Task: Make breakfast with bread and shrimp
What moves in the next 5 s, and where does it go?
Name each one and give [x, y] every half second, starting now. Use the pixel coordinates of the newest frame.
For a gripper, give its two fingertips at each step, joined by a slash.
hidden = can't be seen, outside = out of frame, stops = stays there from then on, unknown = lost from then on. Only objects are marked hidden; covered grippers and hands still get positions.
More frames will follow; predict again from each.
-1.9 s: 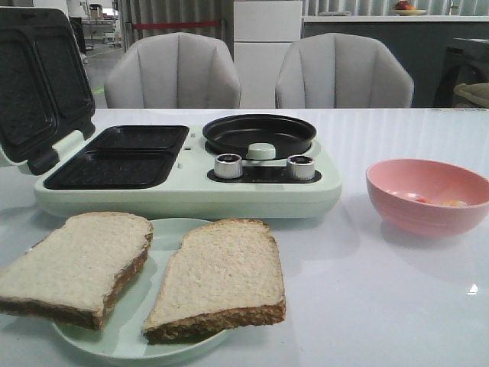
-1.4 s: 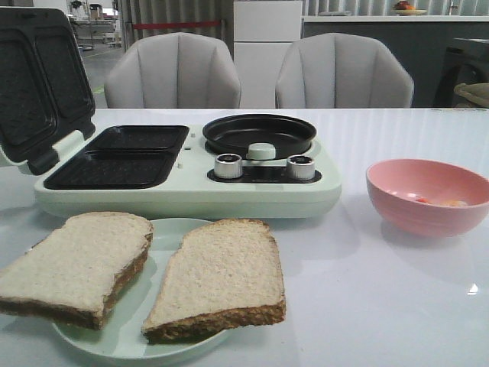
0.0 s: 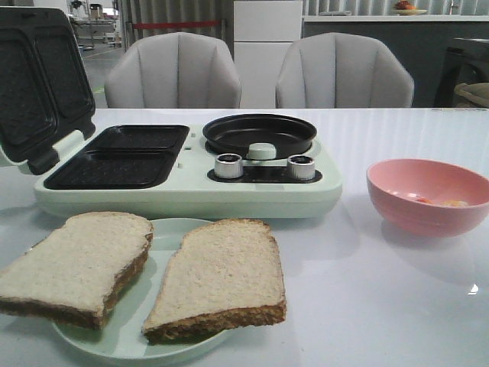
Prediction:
bread slice: [75, 268] [75, 268] [75, 268] [75, 268] [75, 268] [75, 268] [75, 268] [85, 247] [102, 214] [106, 149] [100, 76]
robot's left gripper: outside outside outside outside outside outside outside [11, 276]/[2, 333] [10, 285]/[8, 308] [2, 152]/[6, 177] [25, 82]/[30, 103]

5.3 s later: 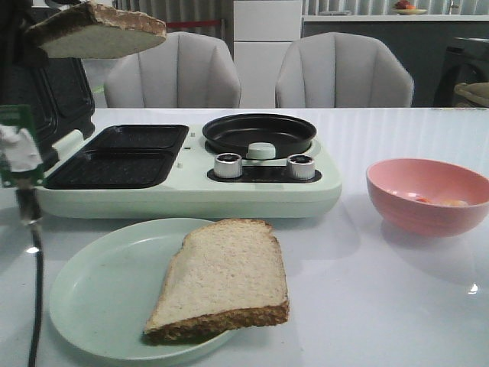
bread slice: [96, 31] [116, 68] [136, 105] [141, 116] [144, 120] [142, 125] [140, 128] stops
robot's left gripper: [37, 46]/[42, 64] [92, 89]/[93, 102] [99, 109]/[101, 121] [102, 119]/[103, 130] [106, 116]/[109, 135] [104, 108]/[109, 141] [87, 99]/[95, 133] [62, 18]/[87, 50] outside outside outside

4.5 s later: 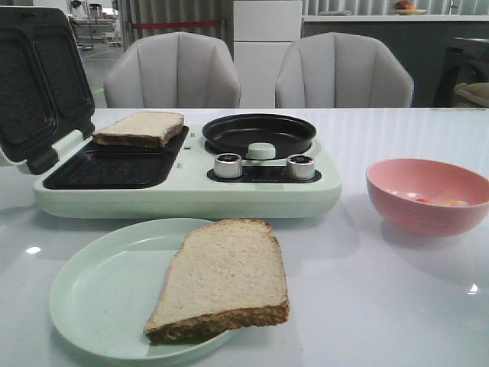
bread slice: [222, 280] [222, 280] [222, 280] [222, 280] [222, 280] [222, 280] [222, 280] [221, 280] [218, 280] [217, 263] [215, 179]
robot's right gripper: outside outside outside outside [392, 182]/[442, 200] [301, 206]/[346, 238] [258, 243]/[302, 276] [234, 251]/[273, 290] [246, 268]/[263, 285] [241, 248]/[258, 265] [240, 150]/[256, 168]

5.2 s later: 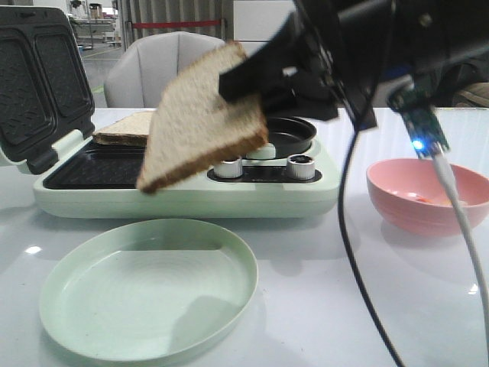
bread slice: [202, 119] [126, 87] [95, 106] [98, 142] [103, 145] [105, 152] stops
robot's right gripper: [225, 89]/[240, 109] [143, 60]/[159, 78] [109, 83]/[124, 98] [114, 119]/[128, 132] [111, 116]/[137, 139] [119, 116]/[151, 136] [165, 25]/[205, 38] outside outside outside outside

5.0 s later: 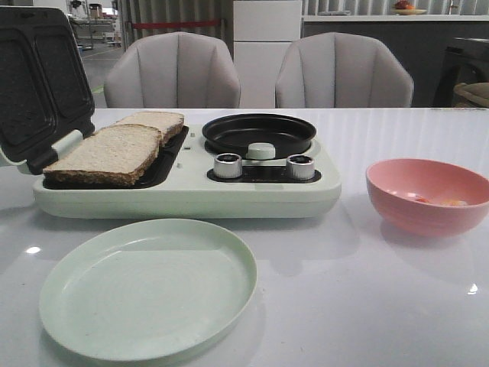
sandwich maker lid: [37, 86] [37, 86] [37, 86] [46, 90] [93, 115] [114, 130] [116, 135] stops
robot's left gripper: outside outside outside outside [19, 58]/[30, 54] [75, 62]/[85, 60] [129, 26]/[139, 23] [130, 25]/[138, 23] outside outside outside

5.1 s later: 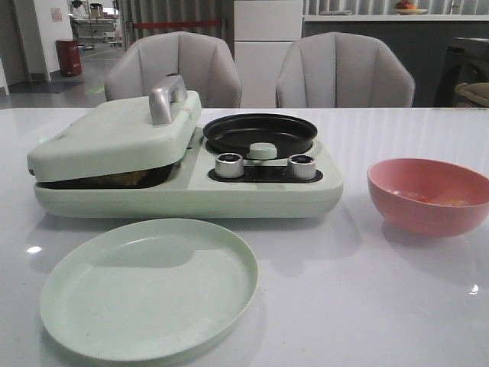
pink bowl: [430, 196] [430, 196] [430, 196] [425, 177] [388, 93] [330, 63] [281, 39] [267, 35] [277, 13] [281, 0] [281, 0]
shrimp: [416, 202] [416, 202] [417, 202] [413, 185] [376, 108] [323, 85] [277, 68] [267, 71] [274, 45] [270, 40] [232, 138]
shrimp: [451, 206] [451, 206] [451, 206] hidden [400, 103] [342, 78] [292, 59] [277, 61] [284, 40] [288, 30] hidden
robot's right gripper: outside [470, 142]/outside [458, 192]/outside [466, 191]/[480, 193] [409, 65]/[421, 62] outside [290, 6]/outside outside outside outside outside

